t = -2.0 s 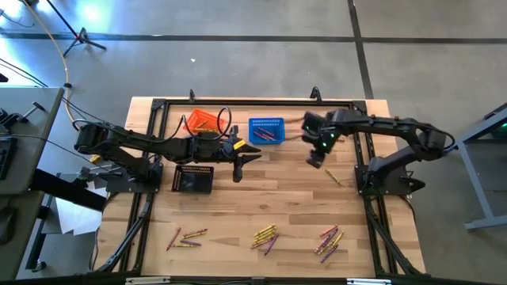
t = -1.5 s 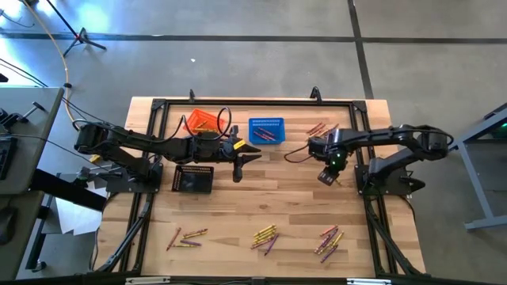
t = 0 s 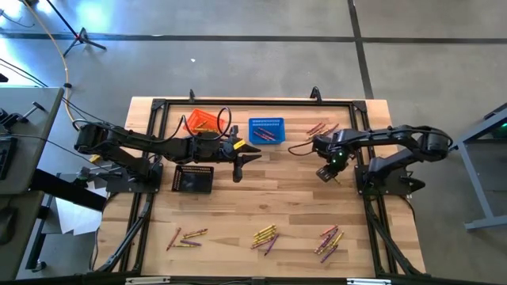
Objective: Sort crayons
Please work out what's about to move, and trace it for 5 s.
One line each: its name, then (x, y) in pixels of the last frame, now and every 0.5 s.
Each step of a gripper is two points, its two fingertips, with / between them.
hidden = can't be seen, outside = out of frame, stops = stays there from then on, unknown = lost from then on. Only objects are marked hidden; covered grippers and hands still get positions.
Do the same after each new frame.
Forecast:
yellow crayon: (334, 177) (333, 177) (322, 161) hidden (281, 139) (278, 139) (267, 140) (265, 142) (265, 143) hidden (208, 132)
robot's left gripper: (261, 151)/(261, 155) (261, 151)/(262, 155) (261, 151)/(262, 155) (271, 141)/(272, 146) (270, 138)/(272, 143) (269, 136)/(272, 147) (269, 137)/(272, 147) (270, 137)/(272, 144) (271, 141)/(271, 142) (248, 129)/(249, 129) (211, 115)/(211, 115)
robot's right gripper: (331, 177)/(335, 174) (330, 175)/(330, 174) (316, 156)/(316, 155) (286, 128)/(286, 128) (282, 138)/(282, 137) (279, 137)/(279, 137) (268, 139)/(268, 138) (265, 144)/(265, 144) (264, 143)/(264, 142) (275, 149)/(277, 139) (286, 156)/(288, 148)

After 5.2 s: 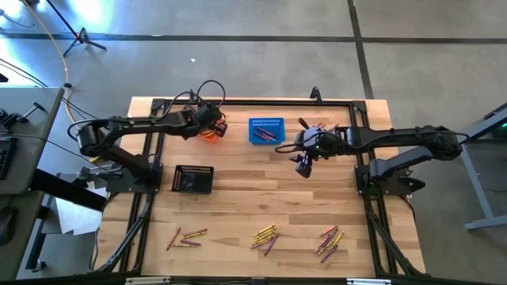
pink crayon: hidden hidden hidden (337, 139) (337, 139) (336, 140) (335, 144) (337, 143) (348, 129) stops
robot's left gripper: (211, 116)/(212, 117) (225, 125)/(228, 128) (257, 162)/(256, 166) (258, 171)/(257, 175) (259, 167)/(259, 172) (259, 167)/(259, 171) (259, 167)/(259, 171) (259, 165)/(259, 170) (260, 162)/(260, 167) (265, 157)/(265, 161) (264, 157)/(264, 162)
robot's right gripper: (292, 159)/(295, 150) (311, 149)/(316, 142) (321, 142)/(327, 135) (332, 141)/(337, 135) (330, 139)/(335, 134) (330, 140)/(334, 137) (332, 144)/(332, 143) (310, 147)/(310, 147) (316, 138)/(316, 138) (324, 143)/(326, 141) (323, 133)/(323, 127)

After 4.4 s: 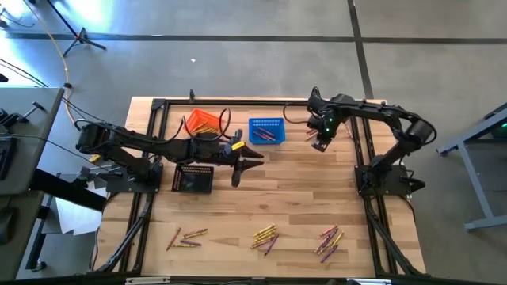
pink crayon: hidden hidden hidden (333, 129) (339, 138) (346, 146) (346, 151) stops
robot's left gripper: (264, 158)/(264, 162) (264, 157)/(264, 162) (263, 154)/(263, 159) (262, 152)/(263, 157) (262, 152)/(263, 157) (262, 152)/(263, 157) (254, 141)/(255, 145) (266, 146)/(267, 151) (266, 141)/(268, 148) (270, 144)/(272, 155) (271, 139)/(274, 150)
robot's right gripper: (322, 144)/(323, 143) (326, 135)/(325, 129) (319, 137)/(318, 131) (321, 141)/(320, 135) (320, 141)/(320, 140) (315, 143)/(315, 143) (282, 149)/(282, 149) (271, 147)/(271, 147) (272, 147)/(272, 147) (269, 145)/(269, 145) (267, 151)/(267, 151)

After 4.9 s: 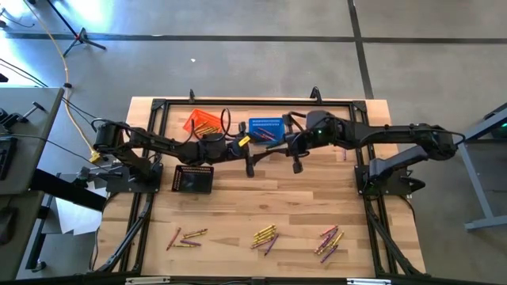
yellow crayon: (267, 149) hidden hidden hidden (203, 131) (206, 133) hidden hidden hidden hidden hidden
robot's left gripper: (271, 140)/(273, 151) (272, 145)/(272, 146) (249, 126)/(249, 127) (201, 121)/(202, 121) (199, 117)/(201, 117) (210, 120)/(214, 123) (256, 143)/(256, 147) (260, 163)/(258, 169) stops
robot's right gripper: (267, 150)/(267, 150) (266, 144)/(266, 143) (276, 147)/(277, 140) (285, 151)/(286, 144) (285, 151)/(286, 144) (298, 152)/(299, 146) (315, 144)/(316, 138) (311, 144)/(310, 138) (309, 142)/(308, 136) stops

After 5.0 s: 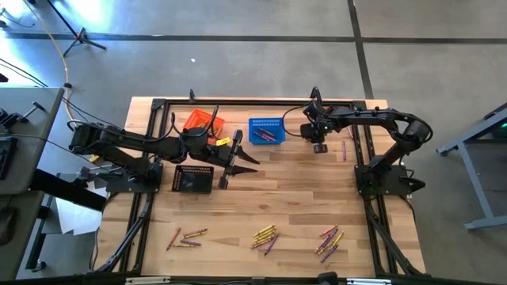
robot's right gripper: (309, 140)/(308, 137) (307, 143)/(306, 139) (307, 146)/(307, 142) (304, 143)/(304, 140) (303, 142)/(303, 139) (308, 142)/(307, 137) (310, 144)/(309, 139) (308, 146)/(308, 145) (312, 149)/(313, 145) stops

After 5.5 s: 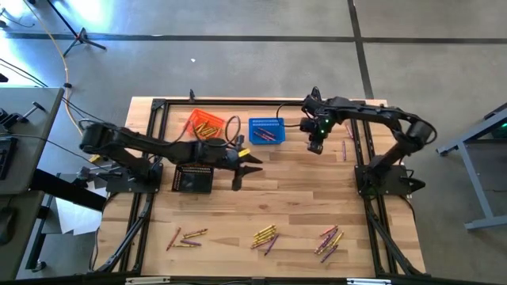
yellow crayon: (314, 143) (291, 145) (282, 157) (273, 158) (270, 159) (270, 159) (271, 159) hidden hidden hidden (204, 127)
robot's left gripper: (263, 164)/(263, 169) (277, 161)/(277, 166) (276, 156)/(277, 164) (278, 155)/(279, 166) (278, 156)/(280, 166) (279, 160)/(279, 161) (273, 154)/(273, 155) (215, 126)/(215, 127) (204, 122)/(207, 124) (241, 160)/(242, 163) (209, 222)/(212, 224)
robot's right gripper: (310, 145)/(310, 145) (292, 146)/(292, 146) (284, 157)/(284, 156) (276, 158)/(276, 158) (270, 159)/(270, 159) (270, 159)/(270, 158) (278, 157)/(278, 149) (299, 162)/(300, 155) (300, 163)/(301, 156) (310, 168)/(310, 161) (315, 173)/(315, 167)

